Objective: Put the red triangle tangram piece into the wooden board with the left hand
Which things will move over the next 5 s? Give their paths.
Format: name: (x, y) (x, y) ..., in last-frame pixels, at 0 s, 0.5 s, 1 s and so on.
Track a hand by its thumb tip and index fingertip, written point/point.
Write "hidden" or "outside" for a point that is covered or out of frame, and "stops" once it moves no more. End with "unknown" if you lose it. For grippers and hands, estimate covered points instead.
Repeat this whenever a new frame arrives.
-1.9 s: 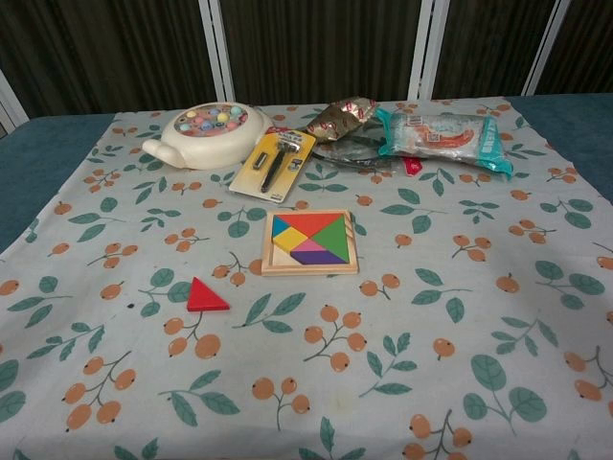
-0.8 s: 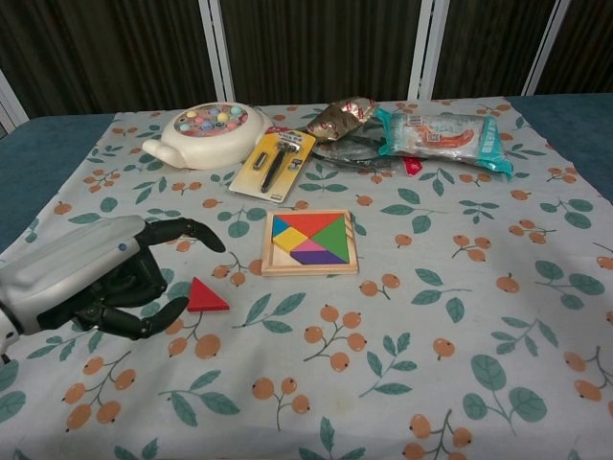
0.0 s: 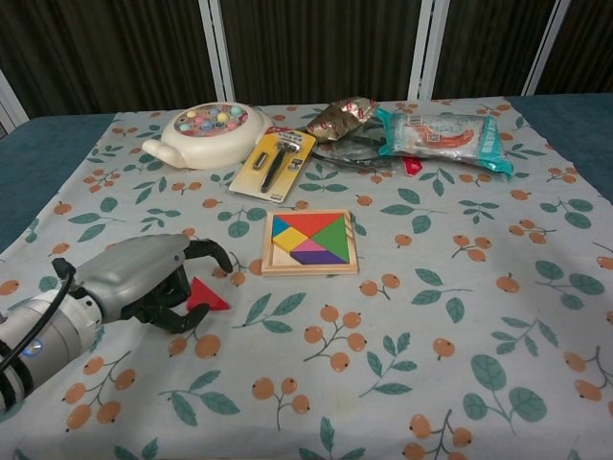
red triangle tangram piece: (204, 298) (204, 297) (204, 293) (209, 270) (249, 243) (258, 245) (267, 247) (271, 255) (274, 253) stops
left robot hand: (207, 306)/(230, 271) (201, 310)/(220, 285) (200, 304)/(215, 285) (205, 282)/(222, 263) (245, 254)/(262, 236) (254, 255)/(268, 238) (264, 258)/(276, 240) (268, 265)/(279, 247) (271, 264)/(283, 246) stops

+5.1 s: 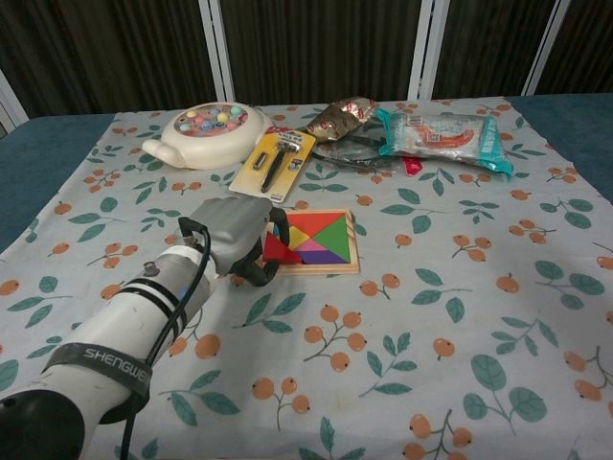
left robot hand: (275, 262)/(285, 244) (276, 264)/(286, 247) (273, 263)/(284, 245) (275, 264)/(285, 247) (276, 264)/(293, 229) (262, 258)/(281, 224) (237, 270)/(255, 239) (249, 277)/(268, 245) (252, 280)/(269, 250) (257, 284)/(274, 254) (240, 262)/(267, 214)

